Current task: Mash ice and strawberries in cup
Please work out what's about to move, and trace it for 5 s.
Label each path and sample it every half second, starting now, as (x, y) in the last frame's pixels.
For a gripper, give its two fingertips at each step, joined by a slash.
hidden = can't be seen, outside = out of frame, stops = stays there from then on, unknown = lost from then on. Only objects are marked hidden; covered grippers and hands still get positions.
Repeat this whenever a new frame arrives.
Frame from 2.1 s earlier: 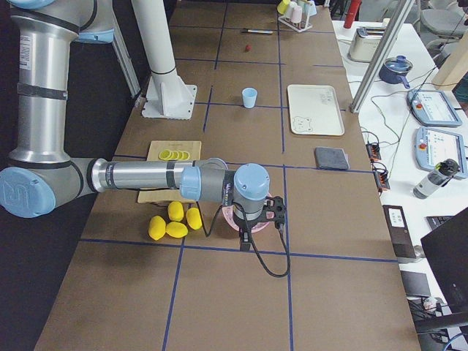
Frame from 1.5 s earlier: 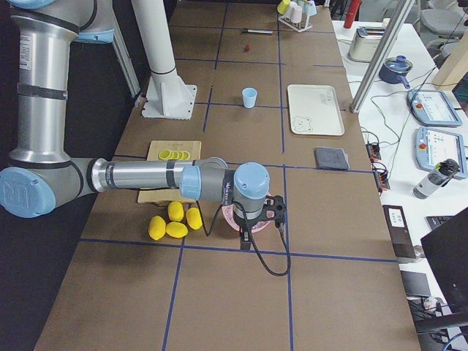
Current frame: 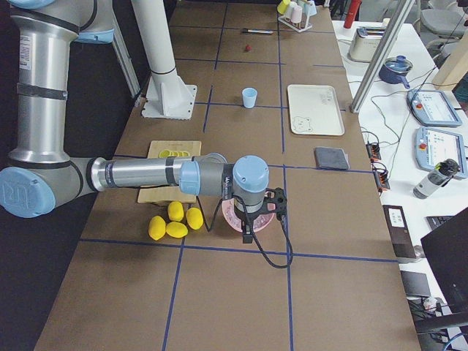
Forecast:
robot's right gripper: (245, 212)/(247, 237) (247, 199)/(247, 224) (249, 177)/(243, 198) (248, 181)/(238, 200) (247, 189)/(236, 206) (244, 192)/(233, 208) (245, 195)/(234, 210) (244, 196)/(235, 210) (245, 197)/(236, 210) (244, 198)/(236, 210) (242, 202)/(238, 207)

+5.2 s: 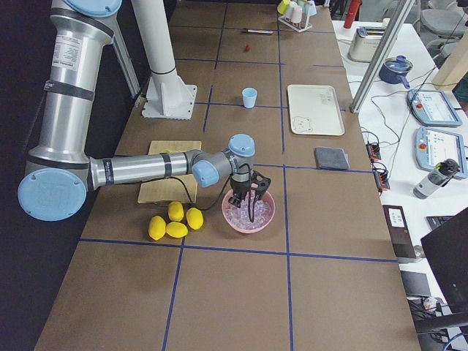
clear ice cube: (240, 204) (245, 174) (250, 144) (252, 119) (249, 99) (248, 85) (249, 88) hidden hidden hidden hidden
robot's right gripper: (242, 201)/(239, 206) (248, 181)/(245, 186) (256, 143)/(254, 149) (254, 101)/(252, 107) (248, 80)/(245, 85) (248, 81)/(246, 85) (249, 85)/(247, 90) (250, 82)/(245, 94) (255, 88)/(248, 102) (259, 119)/(257, 135) (261, 157)/(263, 175)

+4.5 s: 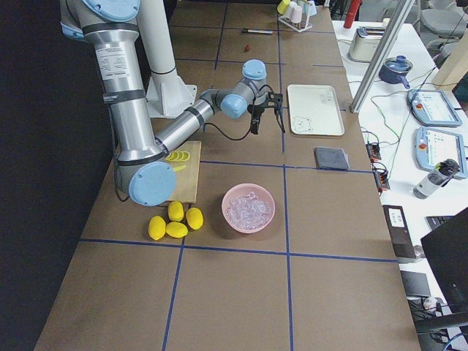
clear ice cube: (249, 217) (249, 217) (249, 217) (249, 217) (249, 217) (249, 217) (249, 217) (249, 213) (249, 179) (251, 134) (251, 97)
robot's right gripper: (259, 117)/(256, 133) (261, 155)/(263, 173) (252, 181)/(257, 200) (246, 193)/(250, 213) (246, 202)/(248, 221) (245, 206)/(247, 221) (244, 209)/(246, 220) (244, 211)/(245, 216) (253, 183)/(254, 188) (260, 130)/(259, 134) (251, 90)/(250, 94)

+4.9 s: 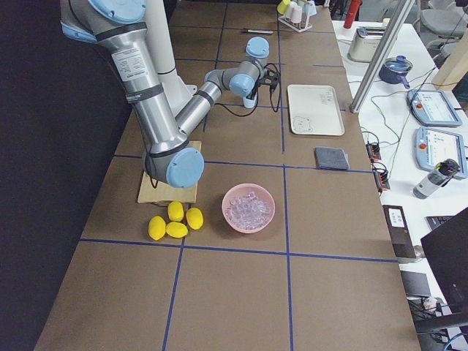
clear ice cube: (252, 98) (249, 92) (247, 86) hidden hidden hidden hidden hidden hidden hidden hidden
robot's right gripper: (253, 95)/(252, 99) (250, 82)/(249, 86) (249, 86)/(248, 89) (249, 87)/(245, 93) (251, 82)/(245, 95) (254, 99)/(249, 114) (256, 136)/(256, 153) (255, 171)/(260, 189) (252, 191)/(261, 208) (250, 196)/(260, 214) (249, 197)/(258, 215)

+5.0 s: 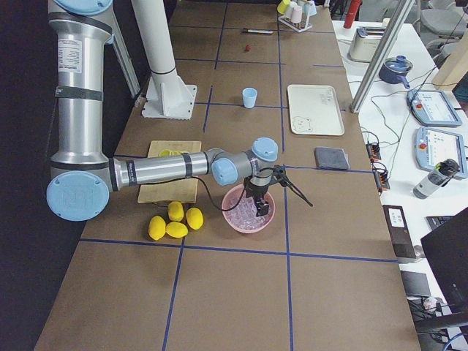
clear ice cube: (256, 209) (256, 209) (256, 209) (258, 197) (262, 172) (265, 146) (257, 123) (247, 101) (243, 87) (245, 86) hidden
robot's right gripper: (249, 197)/(258, 215) (249, 197)/(258, 213) (249, 202)/(255, 213) (251, 204)/(253, 209) (259, 185)/(261, 189) (264, 144)/(264, 148) (257, 102)/(257, 106) (247, 87)/(246, 91) (243, 85)/(243, 89) (246, 85)/(246, 89) (247, 82)/(246, 92)

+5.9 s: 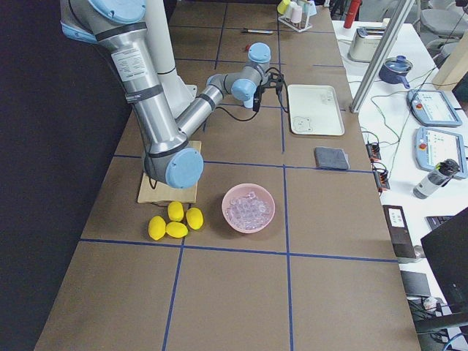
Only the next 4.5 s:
robot's left gripper: outside outside/(249, 2) (250, 15)/(248, 20) (250, 37)/(249, 43) (250, 45)/(249, 51) (250, 46)/(249, 53) (249, 47)/(249, 53) (249, 47)/(249, 53) stops
robot's right gripper: (259, 94)/(256, 111) (261, 133)/(263, 151) (258, 164)/(263, 184) (258, 171)/(265, 190) stops

